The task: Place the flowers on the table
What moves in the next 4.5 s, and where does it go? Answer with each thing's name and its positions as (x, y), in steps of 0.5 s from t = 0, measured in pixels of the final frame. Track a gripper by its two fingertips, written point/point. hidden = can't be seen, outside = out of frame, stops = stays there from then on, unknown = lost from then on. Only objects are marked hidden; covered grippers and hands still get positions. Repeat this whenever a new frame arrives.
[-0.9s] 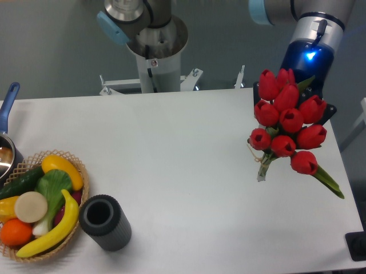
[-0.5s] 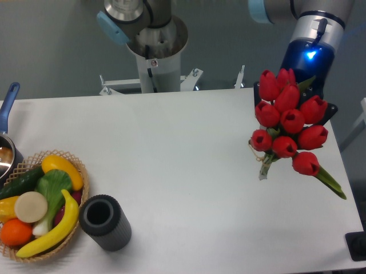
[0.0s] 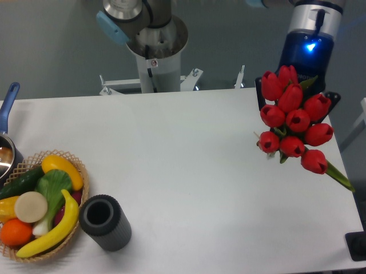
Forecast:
red tulip bouquet: (296, 123) (273, 139) (234, 164) (211, 185) (203, 194) (198, 199) (196, 203) stops
gripper: (291, 148)/(267, 141) (283, 145)/(261, 142) (252, 159)/(234, 156) (223, 184)/(209, 178) (212, 194)/(200, 186) (207, 201)/(196, 193) (205, 204)/(191, 193) (211, 203)/(186, 186) (234, 194)/(201, 180) (260, 165)/(223, 148)

